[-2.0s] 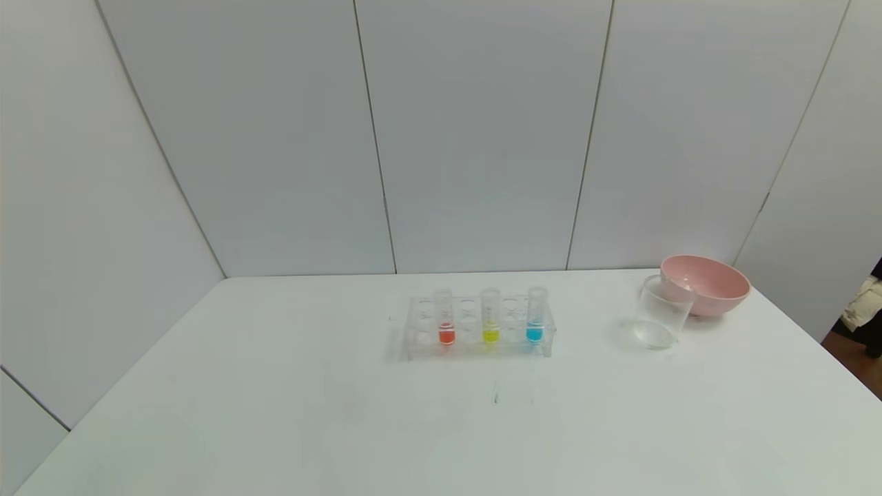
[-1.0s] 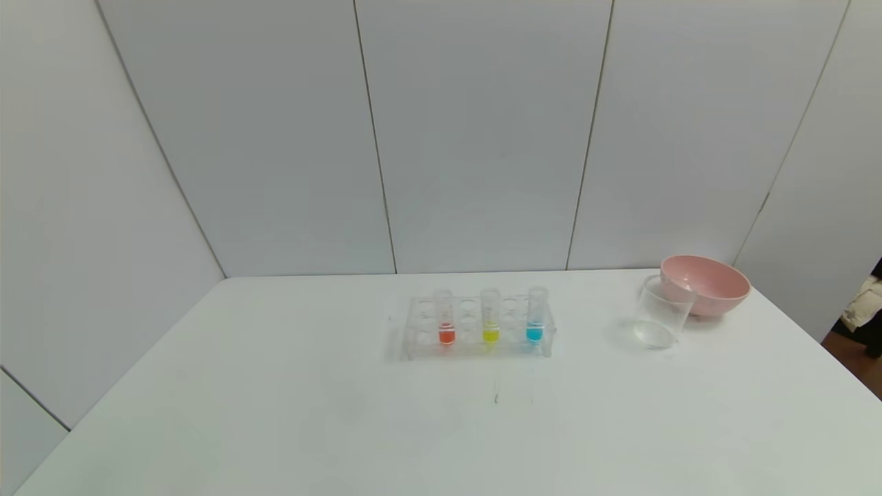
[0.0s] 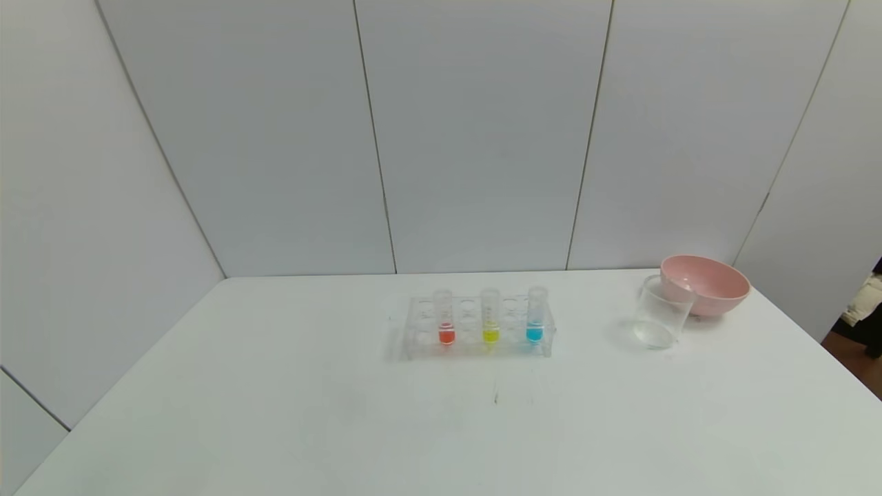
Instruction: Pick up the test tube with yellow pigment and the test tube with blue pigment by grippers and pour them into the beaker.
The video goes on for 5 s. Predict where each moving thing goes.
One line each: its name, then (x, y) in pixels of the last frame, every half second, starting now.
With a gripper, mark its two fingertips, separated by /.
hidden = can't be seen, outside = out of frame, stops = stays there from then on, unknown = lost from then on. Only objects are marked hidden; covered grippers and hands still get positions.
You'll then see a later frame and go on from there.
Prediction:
robot's right gripper: outside outside (864, 386)/outside (744, 313)/(827, 314) (592, 301)/(671, 297) (491, 330)/(565, 320) (467, 336)/(537, 330) (457, 327)/(523, 323) (457, 318)/(519, 316) (456, 313)/(516, 310) (458, 307)/(515, 306)

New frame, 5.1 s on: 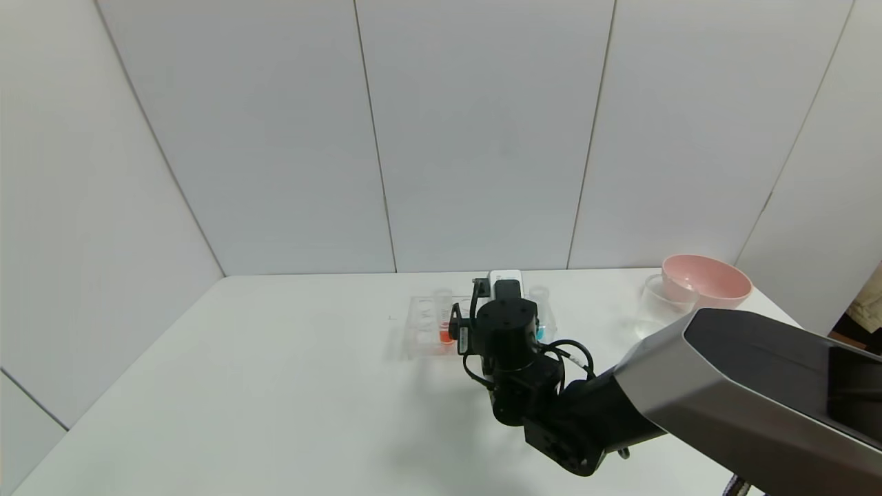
test tube with yellow pigment: hidden hidden hidden hidden hidden hidden hidden hidden (707, 281) (781, 264) (779, 257)
robot's right gripper: (459, 306)/(516, 305) (464, 304)/(520, 303) (479, 305)/(507, 304) (486, 305)/(501, 305) (485, 292)/(501, 291) (480, 261)/(497, 260) (484, 250)/(502, 248) (538, 273)/(555, 266) (694, 277)/(705, 269) (773, 254)/(784, 243) (765, 251)/(774, 240)

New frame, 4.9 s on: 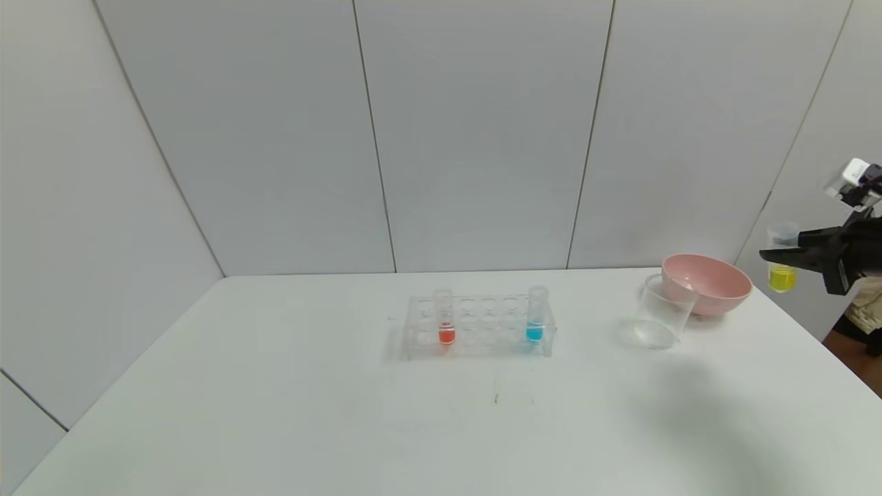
test tube with yellow pigment: (783, 258) (770, 257) (763, 255) (755, 256) (745, 261) (733, 271) (728, 275) (729, 276) (731, 276) stops
robot's right gripper: (769, 254)/(778, 243) (755, 251)/(764, 240) (745, 250)/(753, 239) (736, 255)/(744, 243) (723, 264)/(729, 251) (713, 275)/(717, 261) (710, 282)/(713, 268) (708, 282)/(711, 268) (714, 282)/(716, 267) stops

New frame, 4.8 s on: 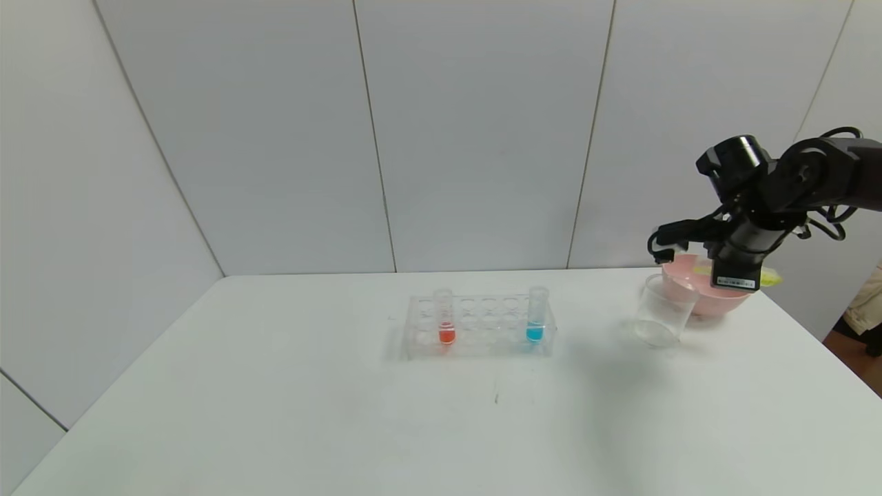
test tube with yellow pigment: (736, 274) (737, 273) (739, 271) (740, 268) (741, 265) (743, 262) (728, 264) (712, 240) (709, 215) (707, 219) (702, 242)
robot's right gripper: (717, 280)/(718, 265) (717, 281)/(718, 265) (719, 279)/(720, 264) (717, 276)/(717, 261) (721, 274)/(720, 258) (722, 271)/(721, 255) (704, 273)/(705, 257) (681, 230)/(690, 220) (700, 188)/(712, 184) (696, 212)/(709, 209) (694, 230)/(707, 228)

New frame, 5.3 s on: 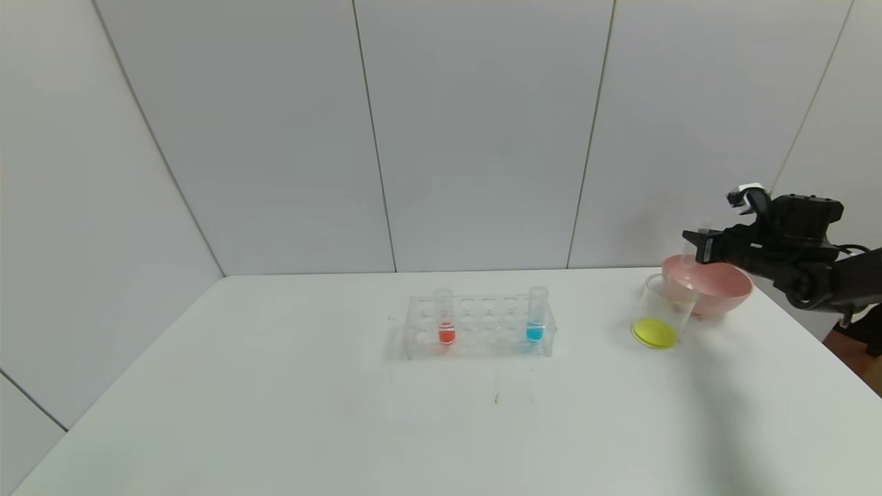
test tube with yellow pigment: (697, 251) (695, 268) (693, 278) (693, 278) hidden hidden (693, 278) stops
robot's right gripper: (688, 234)/(700, 232) (680, 239)/(696, 237) (671, 235)/(703, 232) (639, 227)/(683, 225) (613, 247)/(670, 245) (578, 277)/(650, 278) (528, 345)/(604, 343) (522, 353)/(594, 351) (511, 324)/(575, 321) (511, 310)/(569, 307) (508, 309)/(565, 305)

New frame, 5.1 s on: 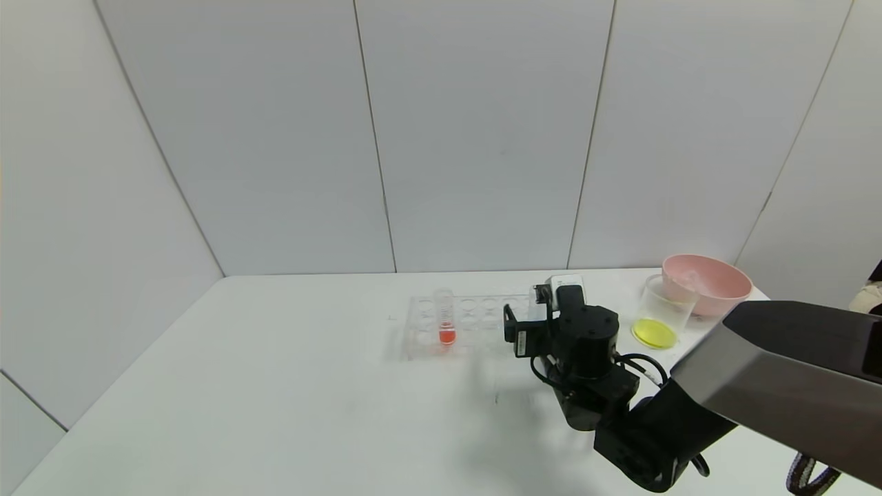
test tube with blue pigment: (536, 318) (536, 318) (536, 318) (536, 318) hidden hidden hidden (581, 281) (652, 291) (733, 292) (768, 284)
robot's right gripper: (508, 308)/(565, 304) (510, 304)/(565, 300) (524, 305)/(553, 303) (532, 305)/(547, 304) (533, 293)/(549, 292) (535, 263)/(551, 261) (532, 260)/(548, 257) (551, 274)/(566, 268) (643, 282)/(652, 275) (734, 288)/(739, 280) (757, 268)/(763, 259)

